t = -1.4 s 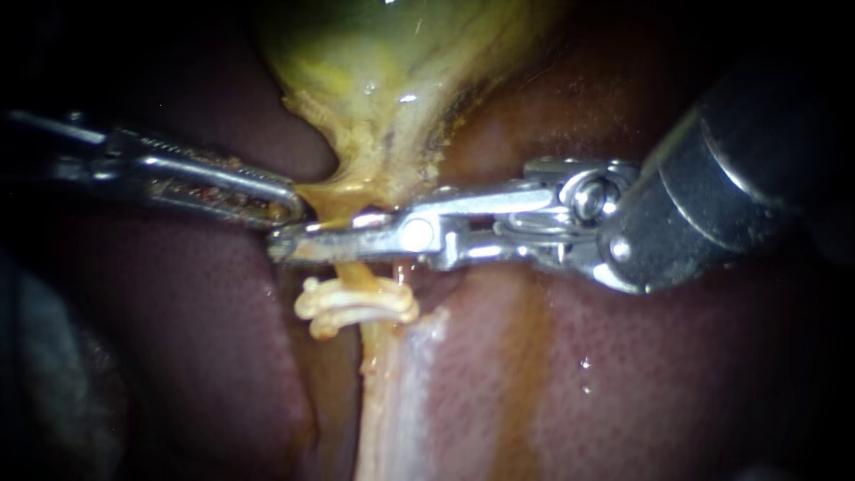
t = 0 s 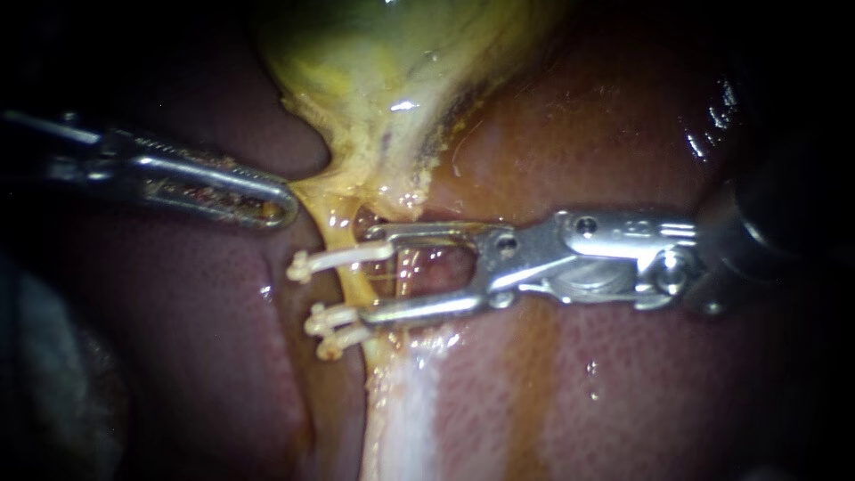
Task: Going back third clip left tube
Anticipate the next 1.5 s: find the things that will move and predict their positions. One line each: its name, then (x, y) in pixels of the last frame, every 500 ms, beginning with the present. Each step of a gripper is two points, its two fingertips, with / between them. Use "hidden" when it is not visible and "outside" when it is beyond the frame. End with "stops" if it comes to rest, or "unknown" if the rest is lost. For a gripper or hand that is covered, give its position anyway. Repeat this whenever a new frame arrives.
white surgical clip: (339, 261) (337, 261) (346, 266) (362, 274)
left gripper: (295, 199)/(290, 215) (295, 199)/(290, 215) (313, 205)/(307, 221) (339, 214)/(333, 230)
right gripper: (367, 231)/(363, 318) (460, 225)/(463, 318) (519, 222)/(525, 319) (524, 223)/(529, 319)

